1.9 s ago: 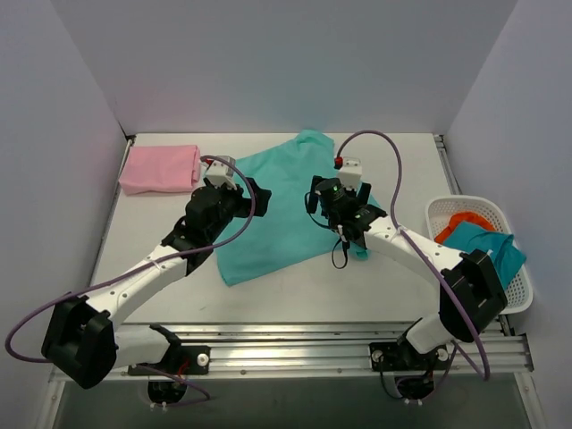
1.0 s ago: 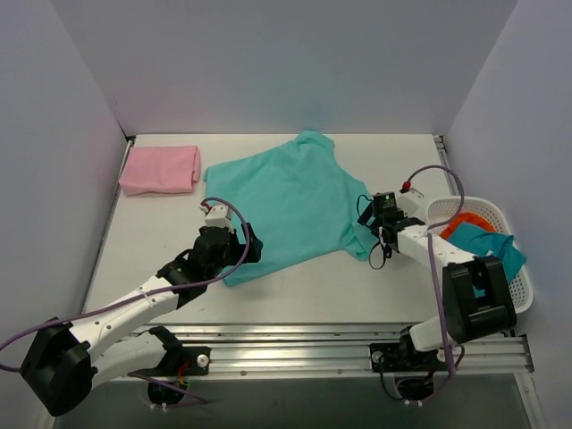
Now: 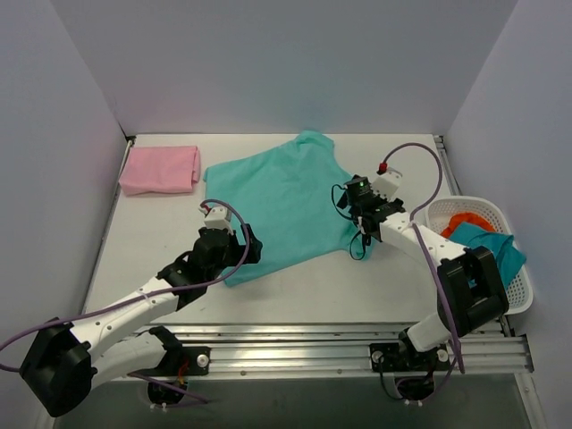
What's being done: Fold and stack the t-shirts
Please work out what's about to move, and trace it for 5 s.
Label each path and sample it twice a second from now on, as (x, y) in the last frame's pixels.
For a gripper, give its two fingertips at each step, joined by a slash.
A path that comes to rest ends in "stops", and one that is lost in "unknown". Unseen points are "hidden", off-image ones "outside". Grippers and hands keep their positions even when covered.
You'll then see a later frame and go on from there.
turquoise t-shirt: (284, 207) (284, 207) (284, 207) (284, 207) (282, 212) (277, 218) (274, 223) stops
left gripper: (262, 244)/(227, 240) (262, 244)/(227, 240) (260, 245)/(227, 241) (258, 258)/(229, 253) (259, 281)/(233, 270) (253, 290)/(234, 279) (231, 275)/(195, 267) (223, 276)/(190, 262) (244, 299)/(223, 275) (263, 298)/(241, 274) (263, 290)/(237, 269)
right gripper: (341, 205)/(364, 219) (341, 216)/(359, 226) (348, 221)/(361, 227) (353, 225)/(361, 229) (358, 229)/(363, 232) (359, 229)/(363, 232) (359, 229)/(364, 232) (360, 230)/(364, 232) stops

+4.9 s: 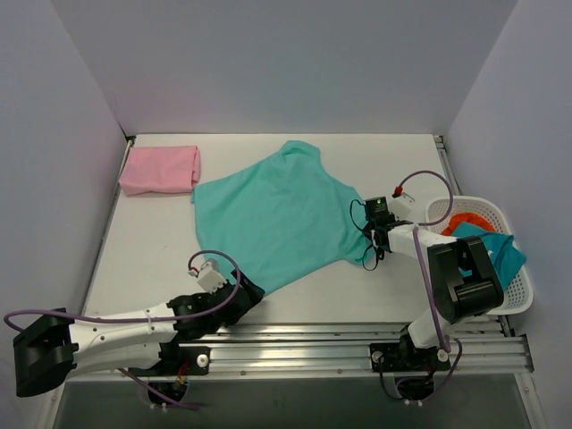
turquoise t-shirt: (273, 223) (274, 222) (277, 217) (279, 219) (302, 231) (323, 238) (295, 235) (284, 211) (284, 198) stops
left gripper: (265, 292)/(237, 272) (260, 282)/(236, 259) (252, 271)/(247, 266) (251, 266)/(247, 262) (221, 221)/(217, 219) (198, 167)/(193, 165) (218, 164)/(213, 165) (226, 139)/(207, 125) (223, 149)/(198, 126) (220, 193)/(198, 166) (219, 203)/(198, 177)
right gripper: (365, 231)/(368, 233) (363, 230)/(368, 233) (365, 230)/(369, 232) (368, 221)/(371, 224) (467, 207)/(472, 209) (471, 135)/(477, 134) (385, 139)/(389, 140) (347, 114)/(375, 129) (331, 149)/(366, 154) (315, 237)/(339, 215) (303, 275)/(326, 244)

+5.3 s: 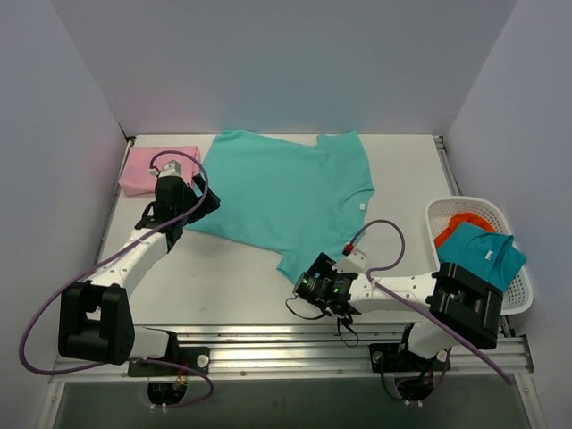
turquoise t-shirt: (285, 197) (285, 197) (297, 207) (305, 210) stops
left gripper: (220, 202)/(198, 176) (217, 203)/(196, 176) (228, 226)/(207, 198) (244, 252)/(223, 226) (250, 255)/(219, 239) (260, 244)/(233, 223) (234, 256)/(215, 234) (226, 259)/(215, 245) (221, 261)/(215, 254) (217, 261)/(214, 258) (216, 261)/(213, 258)
right gripper: (298, 286)/(322, 255) (302, 283)/(313, 271) (331, 272)/(343, 260) (342, 264)/(360, 249) (344, 262)/(370, 238) (342, 255)/(369, 230) (341, 249)/(368, 224) (341, 250)/(365, 227) (345, 260)/(366, 235) (352, 277)/(369, 251) (360, 291)/(371, 274)

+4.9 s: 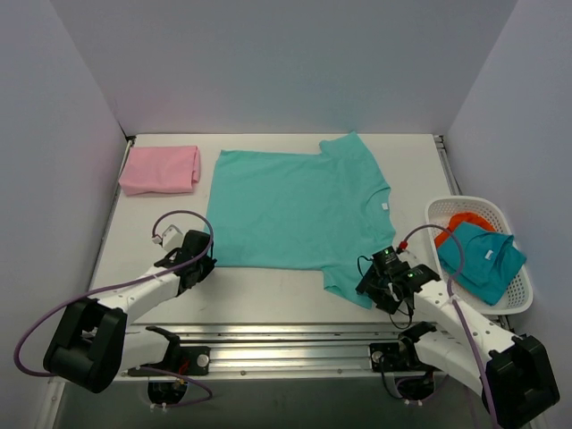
turquoise t-shirt: (305, 212) (305, 212) (303, 213) (300, 212) (298, 205) (298, 197) (296, 193) (294, 191) stops
left gripper: (216, 261)/(213, 258) (216, 261)/(212, 258) (214, 260)/(210, 258) (214, 250)/(210, 247) (220, 226)/(217, 227) (219, 205)/(216, 209) (215, 197)/(213, 202) (216, 187)/(212, 190) (219, 156)/(203, 142) (223, 140)/(200, 115) (226, 149)/(206, 125)
right gripper: (358, 290)/(372, 267) (364, 296)/(369, 291) (366, 292)/(370, 288) (362, 265)/(365, 261) (347, 224)/(351, 221) (341, 202)/(344, 199) (345, 186)/(349, 184) (341, 186)/(346, 184) (342, 159)/(353, 167) (346, 140)/(362, 155) (352, 136)/(368, 153)

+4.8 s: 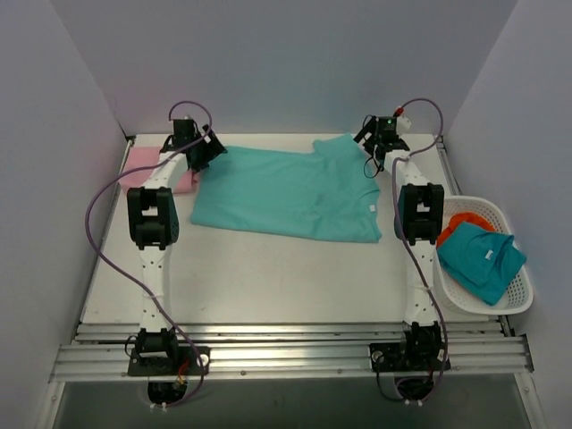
turquoise t-shirt: (290, 191) (290, 191) (290, 191) (290, 191) (290, 191) (290, 192) (289, 194) (288, 195) (287, 193) (285, 192) (285, 202)
left gripper: (226, 150)/(206, 126) (226, 147)/(206, 122) (225, 148)/(206, 123) (224, 147)/(205, 123) (222, 144)/(203, 120) (227, 143)/(209, 120) (229, 145)/(216, 129) (224, 149)/(220, 148) (221, 151)/(217, 149) (214, 151)/(211, 149) (210, 171)/(208, 169)
right gripper: (355, 139)/(370, 155) (346, 131)/(362, 149) (334, 141)/(340, 148) (344, 145)/(348, 149) (348, 146)/(352, 150) (349, 147)/(353, 151) (349, 147)/(353, 151) (350, 146)/(353, 150) (353, 138)/(355, 142) (357, 143)/(360, 148) (355, 165)/(358, 170)

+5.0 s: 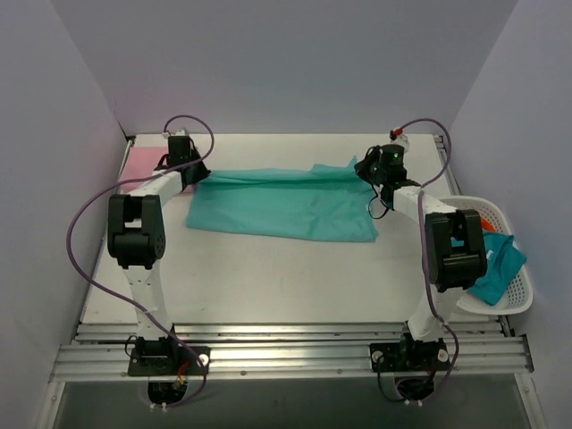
left gripper: (210, 173)/(207, 171) (213, 185)/(199, 160) (209, 183)/(192, 156) (208, 182)/(190, 156) (209, 185)/(191, 157) (209, 184)/(191, 157) (210, 185)/(192, 158) stops
right gripper: (355, 167)/(357, 172) (355, 200)/(359, 208) (347, 198)/(364, 210) (330, 177)/(353, 193) (330, 190)/(351, 202) (332, 196)/(347, 205) (338, 200)/(346, 205) (330, 211)/(338, 208) (311, 227)/(325, 212) (305, 211)/(322, 197) (339, 207)/(348, 213)

